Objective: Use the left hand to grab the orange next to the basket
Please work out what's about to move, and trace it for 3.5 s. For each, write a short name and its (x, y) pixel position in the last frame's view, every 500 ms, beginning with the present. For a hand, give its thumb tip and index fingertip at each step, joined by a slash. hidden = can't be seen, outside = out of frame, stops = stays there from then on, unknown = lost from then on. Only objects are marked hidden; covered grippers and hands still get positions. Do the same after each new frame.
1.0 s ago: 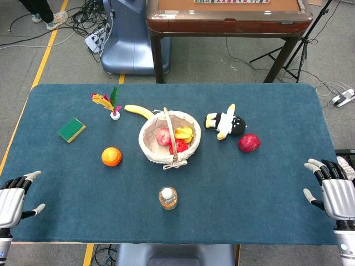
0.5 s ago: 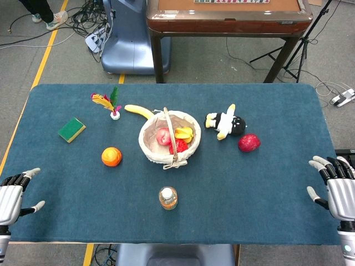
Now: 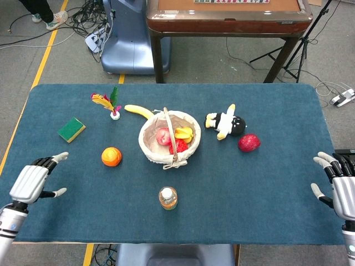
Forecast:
orange: (112, 157) (112, 157) (112, 157) (112, 156) (111, 149) (119, 138) (140, 138) (152, 135)
left robot hand: (65, 190)/(68, 154) (90, 178)/(99, 141) (100, 172)/(109, 140) (107, 166)/(113, 142) (108, 159)/(110, 137) (116, 150)/(117, 126) (136, 150)/(138, 124) (149, 147)/(150, 117)
right robot hand: (312, 185)/(314, 158) (313, 186)/(315, 160) (313, 186)/(316, 160) (317, 188)/(321, 161) (317, 188)/(319, 161) (315, 188)/(318, 161) (317, 188)/(320, 162) (318, 188)/(322, 162)

